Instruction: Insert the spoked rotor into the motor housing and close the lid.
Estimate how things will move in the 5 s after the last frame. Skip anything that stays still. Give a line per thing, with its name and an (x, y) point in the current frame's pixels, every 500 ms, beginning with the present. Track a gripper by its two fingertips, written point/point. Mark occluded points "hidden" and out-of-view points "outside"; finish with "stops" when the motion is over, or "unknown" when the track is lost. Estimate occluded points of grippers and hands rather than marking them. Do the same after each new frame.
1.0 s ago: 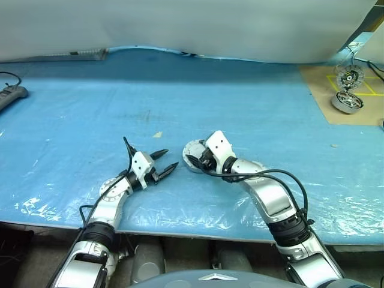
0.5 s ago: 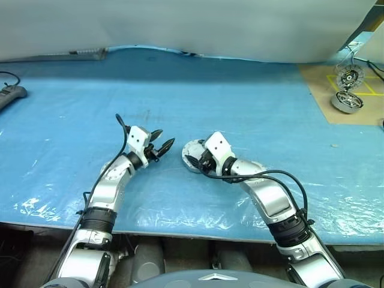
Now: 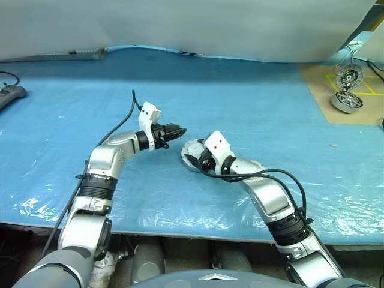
round silver motor housing with lid: (195, 155) (195, 155) (197, 155) (201, 156) (203, 156) (202, 156) (203, 153) (207, 147) (203, 129) (199, 125) (198, 125)
left gripper: (180, 127)/(187, 130) (185, 138)/(189, 139) (189, 142)/(192, 142) (192, 142)/(195, 143) (193, 142)/(196, 143) (193, 142)/(196, 142) (192, 139)/(195, 138) (190, 131)/(193, 129) (185, 128)/(188, 115) (187, 130)/(189, 112) (188, 130)/(191, 112)
right gripper: (184, 154)/(199, 140) (184, 154)/(199, 140) (186, 154)/(201, 140) (203, 141)/(220, 138) (207, 146)/(214, 151) (210, 153)/(213, 160) (213, 154)/(215, 163) (217, 148)/(218, 158) (213, 132)/(213, 141) (208, 128)/(209, 137) (207, 128)/(208, 137)

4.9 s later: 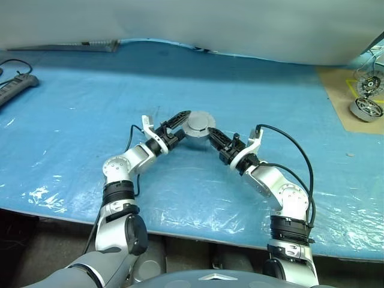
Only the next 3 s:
round silver motor housing with lid: (199, 125) (196, 124) (192, 125) (182, 123) (178, 110) (177, 114) (172, 121)
left gripper: (188, 130)/(191, 111) (190, 132)/(193, 115) (191, 132)/(196, 117) (183, 129)/(187, 115) (179, 114)/(182, 101) (180, 118)/(185, 104) (172, 129)/(176, 123)
right gripper: (208, 128)/(209, 137) (205, 127)/(206, 137) (202, 128)/(203, 137) (200, 139)/(215, 138) (206, 144)/(228, 135) (207, 147)/(230, 137) (205, 153)/(227, 143)

